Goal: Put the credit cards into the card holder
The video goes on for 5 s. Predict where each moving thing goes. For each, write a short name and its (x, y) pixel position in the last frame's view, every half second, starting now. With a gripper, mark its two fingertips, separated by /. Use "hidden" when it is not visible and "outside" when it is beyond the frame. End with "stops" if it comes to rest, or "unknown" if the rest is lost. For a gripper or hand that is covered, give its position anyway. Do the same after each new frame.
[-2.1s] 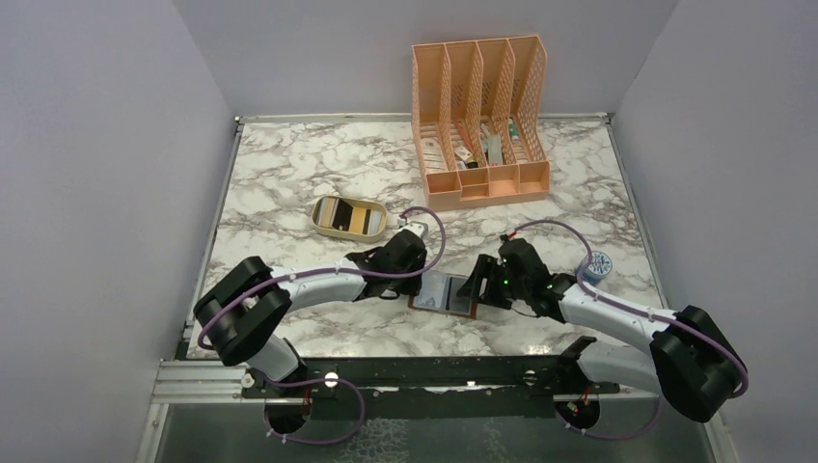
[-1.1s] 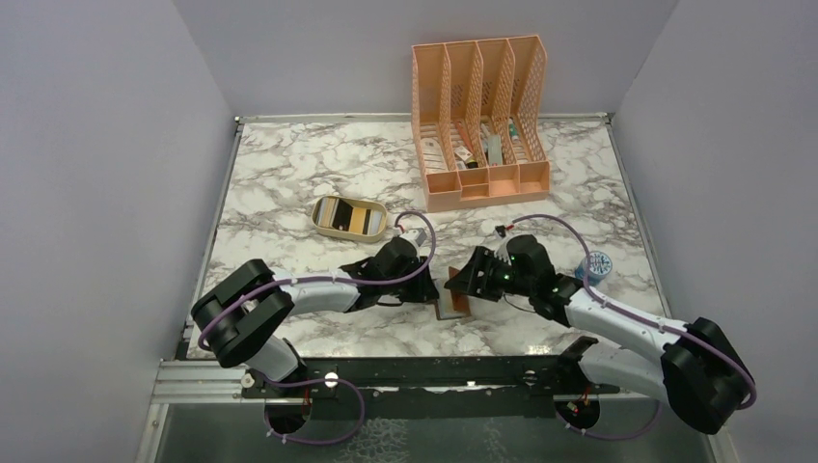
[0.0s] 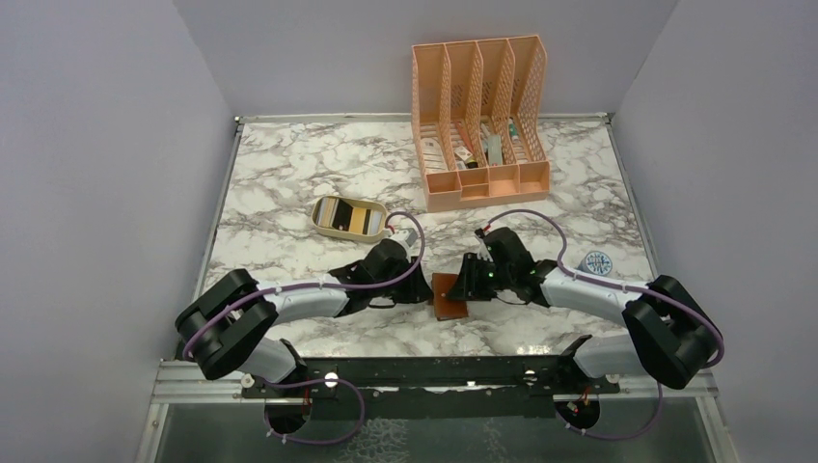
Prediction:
robot's left gripper: (426, 294)/(433, 294) (422, 296)/(431, 297) (419, 297)/(431, 299) (422, 303)/(436, 307) (425, 300)/(439, 303) (421, 297)/(432, 300) (418, 297)/(428, 299) (415, 297)/(424, 299) (409, 297)/(418, 298) (411, 297)/(418, 298) (420, 279)/(423, 279)

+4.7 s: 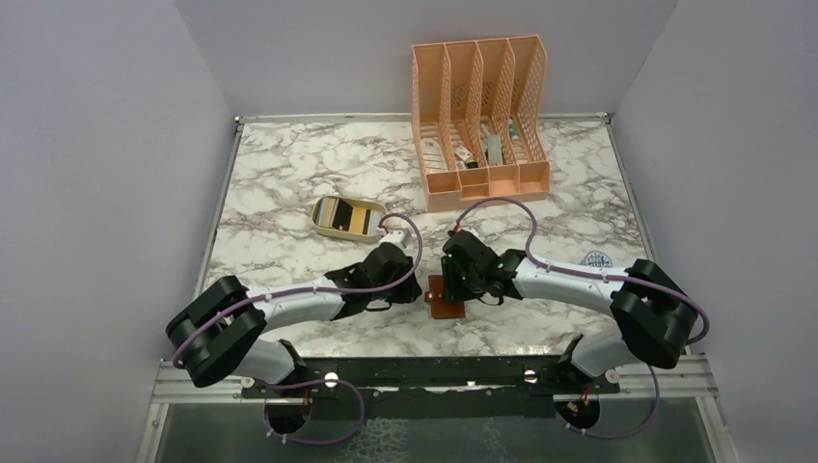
robot's left gripper: (414, 289)/(420, 290) (430, 277)/(432, 277) (436, 280)/(437, 280) (436, 280)/(436, 280) (436, 280)/(436, 281) (434, 282)/(435, 282) (433, 283)/(434, 283) (431, 283)/(432, 283) (431, 282)/(432, 283) (427, 286)/(428, 286) (422, 287)/(424, 287)
robot's right gripper: (444, 296)/(455, 294) (445, 296)/(454, 295) (436, 293)/(445, 292) (431, 293)/(440, 292) stops

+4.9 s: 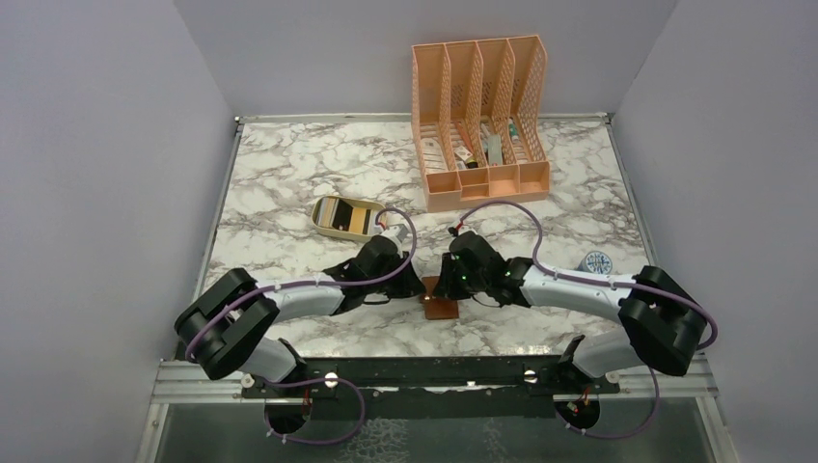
robot's left gripper: (423, 288)/(425, 288) (415, 294)/(418, 294) (417, 295)/(418, 295) (419, 291)/(420, 291) (426, 272)/(426, 272) (423, 281)/(424, 281) (423, 281)/(424, 281) (415, 280)/(416, 280) (416, 305)/(417, 305) stops

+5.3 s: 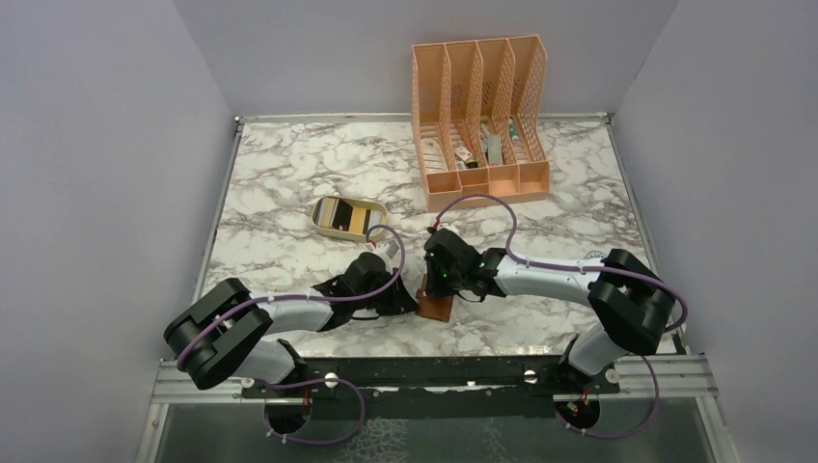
robot's left gripper: (418, 306)/(418, 306) (418, 307)/(418, 307) (418, 307)/(418, 307) (418, 306)/(418, 306) (419, 306)/(419, 306) (428, 290)/(429, 290) (435, 285)/(435, 285) (435, 292)/(435, 292) (434, 293)/(434, 293) (432, 293)/(432, 293) (425, 247)/(442, 249)
robot's right gripper: (427, 291)/(430, 290) (427, 289)/(429, 289) (431, 289)/(433, 289) (434, 289)/(436, 289) (438, 293)/(439, 293) (439, 294)/(440, 294) (439, 294)/(440, 294) (439, 295)/(440, 294) (439, 295)/(440, 295) (439, 295)/(440, 295) (445, 267)/(472, 266)

